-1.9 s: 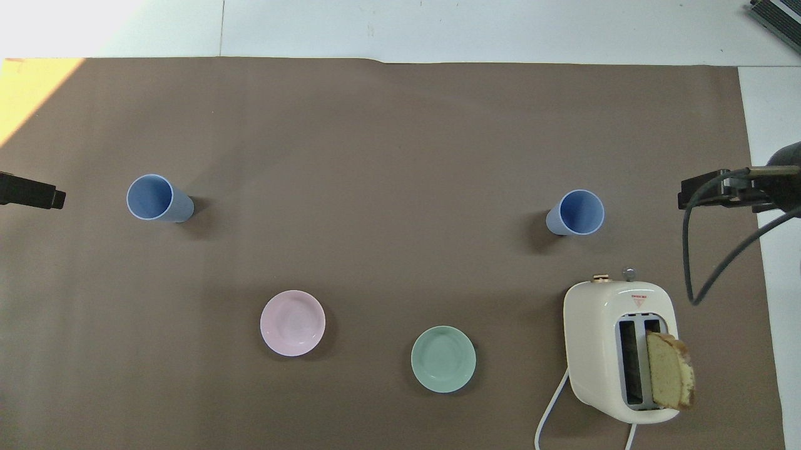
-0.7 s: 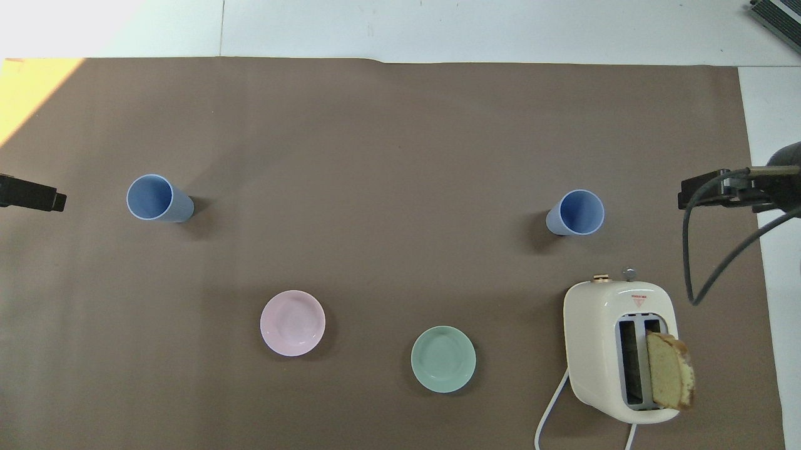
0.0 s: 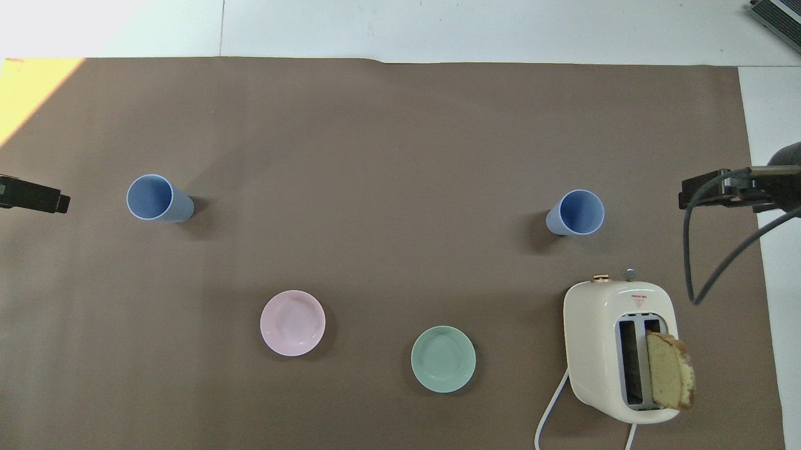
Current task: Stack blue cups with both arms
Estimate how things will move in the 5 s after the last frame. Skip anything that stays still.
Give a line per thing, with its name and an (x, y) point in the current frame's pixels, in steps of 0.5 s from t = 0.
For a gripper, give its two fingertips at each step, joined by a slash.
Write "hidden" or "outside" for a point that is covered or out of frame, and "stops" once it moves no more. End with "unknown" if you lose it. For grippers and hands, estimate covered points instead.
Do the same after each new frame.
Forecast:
blue cup: (159, 199) (159, 199) (159, 199) (159, 199) (159, 199) (159, 199) (160, 203) (197, 194) (298, 214) (367, 229) (387, 233)
robot's left gripper: (59, 203)/outside (60, 203)/outside (56, 196)/outside (67, 176)/(0, 164) (113, 181)/(59, 172) (140, 198)/(97, 191) (134, 200)/(130, 199) (166, 187)/(163, 186) (286, 212)/(284, 211) (357, 231)/(355, 231) (372, 232)/(348, 232)

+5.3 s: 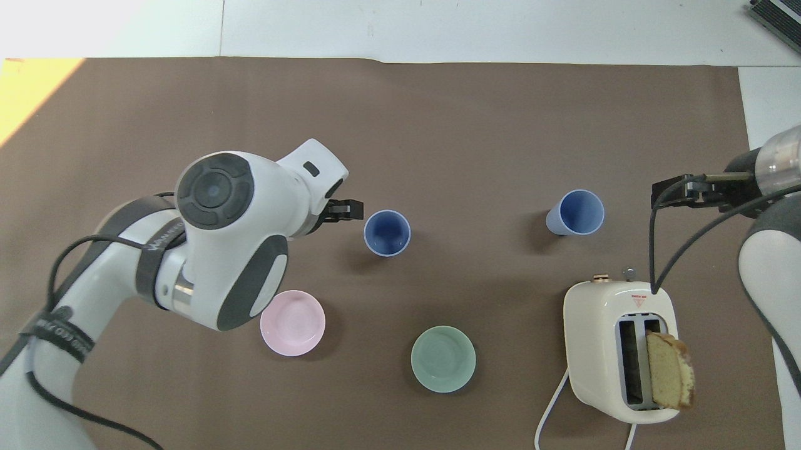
blue cup: (576, 214) (576, 214) (576, 214) (578, 215) (558, 206) (501, 201) (431, 216) (390, 222) (388, 222) (386, 226) (387, 231)
robot's left gripper: (349, 212)/(300, 214) (207, 208)/(147, 204) (70, 197)/outside (48, 196)/outside (60, 204)/outside stops
robot's right gripper: (721, 204)/(657, 202) (652, 216)/(602, 214) (621, 220)/(579, 218) (602, 220)/(591, 219) (597, 211)/(595, 211) (484, 222)/(481, 221) (419, 243)/(416, 243) (418, 225)/(416, 224) (415, 230)/(413, 229) (414, 233)/(404, 232) (443, 229)/(395, 219)

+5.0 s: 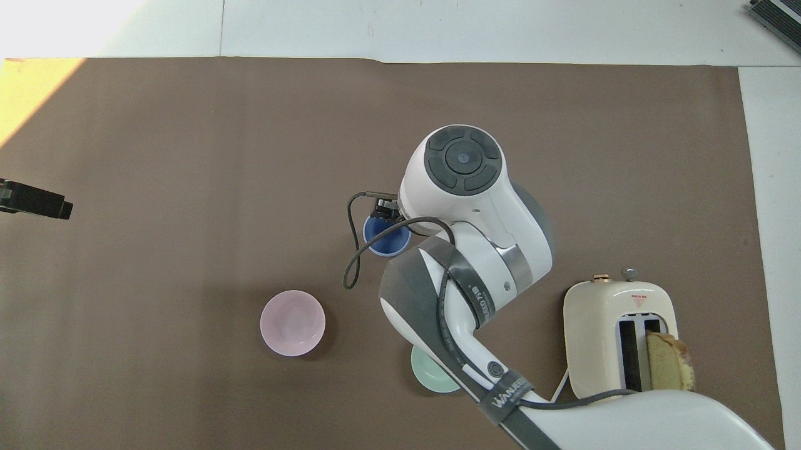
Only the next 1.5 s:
robot's right gripper: (444, 229)/(396, 219) (589, 208)/(524, 195) (739, 194)/(661, 199) (739, 198)/(668, 204)

